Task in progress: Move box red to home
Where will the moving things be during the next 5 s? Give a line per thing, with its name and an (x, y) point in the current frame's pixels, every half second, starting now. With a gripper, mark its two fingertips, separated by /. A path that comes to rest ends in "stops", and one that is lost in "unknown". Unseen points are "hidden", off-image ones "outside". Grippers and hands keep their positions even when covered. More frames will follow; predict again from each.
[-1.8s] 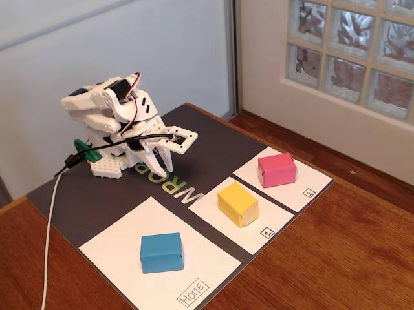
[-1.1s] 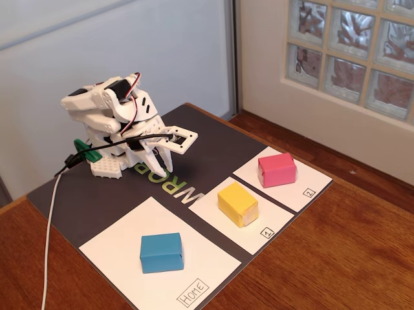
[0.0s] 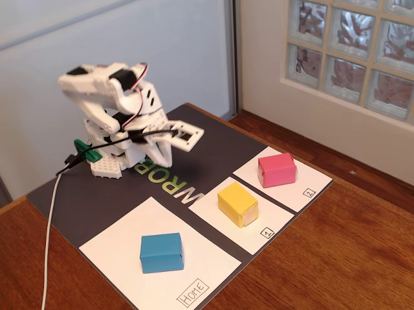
gripper: (170, 169)/(170, 169) (209, 156)/(209, 156) (250, 160)/(250, 160) (271, 148)/(271, 148) (279, 149)/(284, 161) (277, 145)/(288, 168) (286, 134)/(297, 155) (272, 144)/(285, 166) (266, 149)/(277, 173) (268, 158)/(279, 182) (269, 169)/(279, 193)

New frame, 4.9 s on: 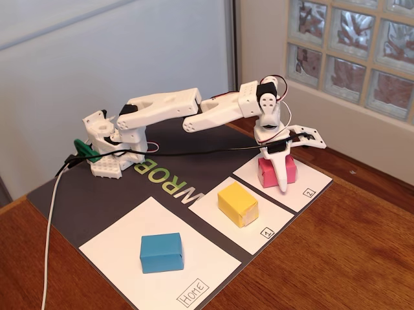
red box: (278, 170) (277, 169) (278, 160) (249, 138) (202, 130) (154, 147) (142, 168) (149, 192) (146, 212) (148, 221) (149, 224)
gripper: (268, 168)/(279, 193) (269, 171)/(275, 184) (272, 167)/(278, 179) (257, 139)/(262, 151) (204, 133)/(203, 145) (153, 152)/(150, 166) (144, 171)/(144, 187) (151, 195)/(151, 211) (147, 213)/(145, 231) (151, 224)/(149, 243) (153, 224)/(151, 249)

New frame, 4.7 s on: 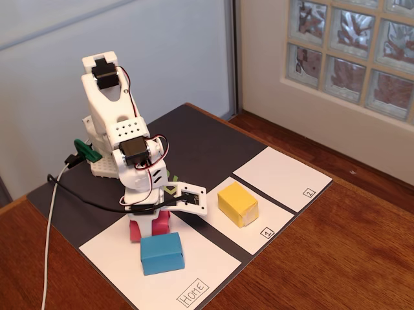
gripper: (152, 224)/(150, 243) (154, 222)/(151, 252) (151, 191)/(150, 216) (148, 154)/(147, 155) (146, 146)/(146, 146) (146, 166)/(146, 166) (153, 182)/(153, 182) (158, 184)/(158, 184) stops

